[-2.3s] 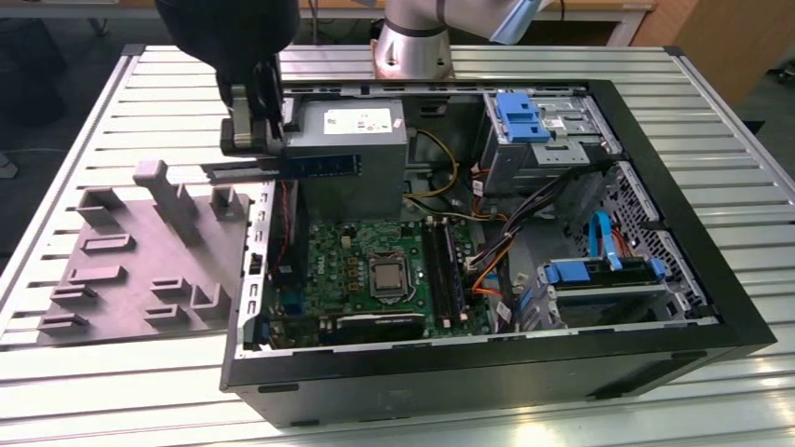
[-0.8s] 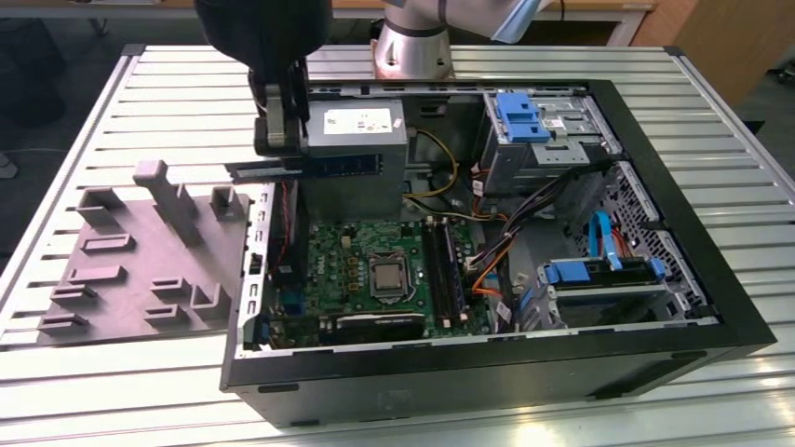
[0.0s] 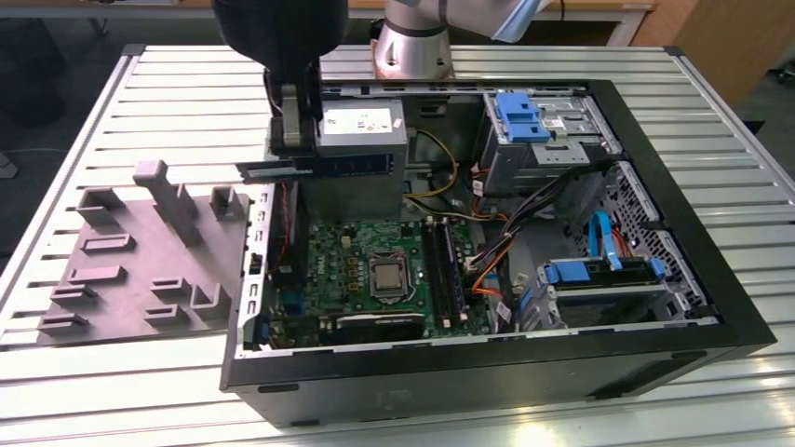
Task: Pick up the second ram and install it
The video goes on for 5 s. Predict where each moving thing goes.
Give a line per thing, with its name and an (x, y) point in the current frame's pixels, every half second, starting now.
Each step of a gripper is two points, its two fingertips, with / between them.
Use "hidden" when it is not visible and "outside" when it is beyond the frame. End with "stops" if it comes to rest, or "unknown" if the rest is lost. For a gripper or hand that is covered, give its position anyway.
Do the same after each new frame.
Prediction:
blue RAM stick: (316, 168) (322, 167) (328, 167) (334, 166) (342, 166) (350, 166) (357, 166) (365, 167) (371, 168) (378, 170) (383, 171)
gripper: (308, 172)/(308, 173) (315, 171)/(315, 173) (321, 171)/(321, 172) (328, 171)/(328, 172) (335, 171)/(335, 172) (343, 171)/(343, 172) (352, 171)/(352, 172) (360, 171)/(360, 172) (367, 172)/(367, 173) (374, 173)/(374, 174) (379, 174)/(379, 175)

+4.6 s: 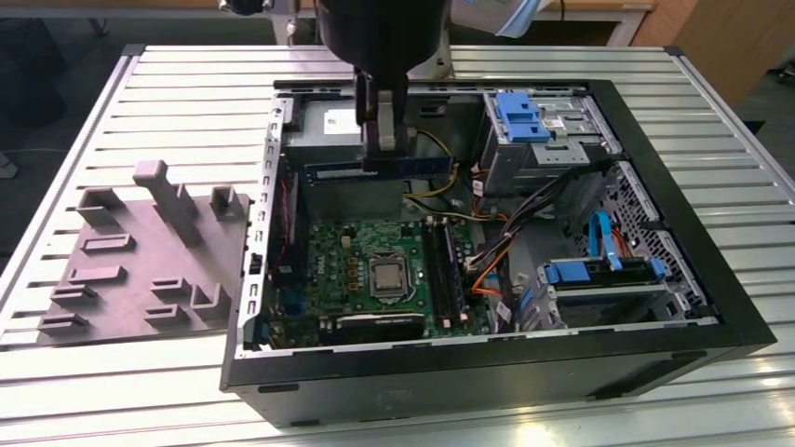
blue RAM stick: (379, 170) (383, 172) (387, 174) (390, 175) (393, 177) (395, 180) (397, 182) (398, 184) (399, 187) stops
gripper: (375, 173)/(375, 174) (380, 174)/(380, 175) (383, 176)/(383, 177) (385, 178)/(385, 179) (388, 180)/(388, 181) (390, 182)/(390, 183) (392, 184)/(392, 186) (393, 187)/(393, 188) (394, 189)/(394, 190) stops

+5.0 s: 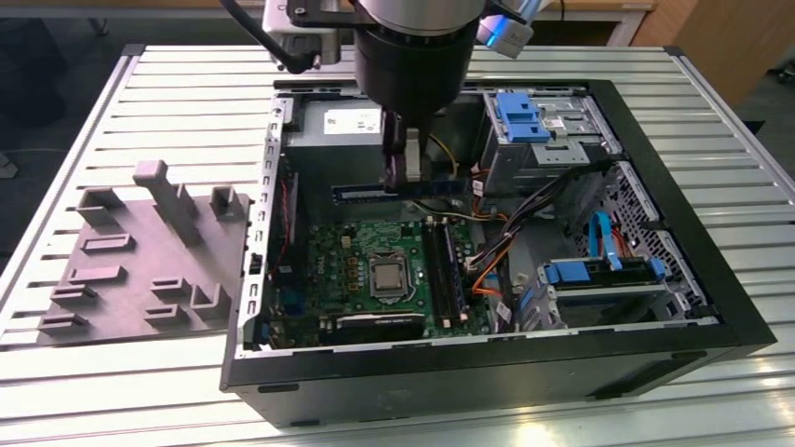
blue RAM stick: (401, 191) (402, 194) (403, 196) (403, 199) (404, 202) (404, 204) stops
gripper: (396, 194)/(396, 195) (397, 196)/(398, 198) (398, 199)/(398, 200) (399, 201)/(399, 203) (399, 204)/(400, 205) (400, 206)/(400, 207) stops

